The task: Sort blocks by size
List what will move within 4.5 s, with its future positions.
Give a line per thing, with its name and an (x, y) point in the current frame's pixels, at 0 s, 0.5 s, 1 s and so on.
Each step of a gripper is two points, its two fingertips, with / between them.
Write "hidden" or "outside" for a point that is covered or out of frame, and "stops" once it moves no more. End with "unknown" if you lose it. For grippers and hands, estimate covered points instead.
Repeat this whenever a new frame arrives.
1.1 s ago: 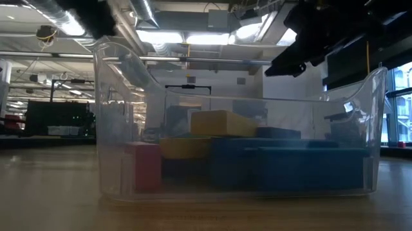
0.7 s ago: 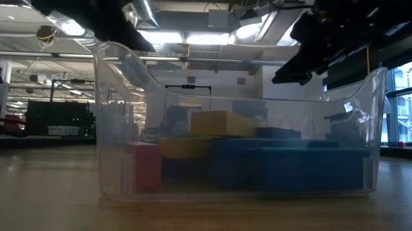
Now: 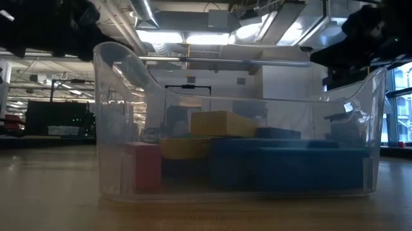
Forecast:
robot's left gripper: (134, 50)/(134, 49) (123, 56)/(123, 56) (115, 61)/(115, 61) stops
robot's right gripper: (311, 58)/(310, 59) (318, 73)/(318, 73) (318, 69)/(318, 69) (319, 74)/(319, 74) (316, 80)/(316, 80) (316, 83)/(316, 83) (317, 83)/(316, 83) (317, 83)/(316, 84) (318, 82)/(318, 82) (318, 80)/(318, 80)

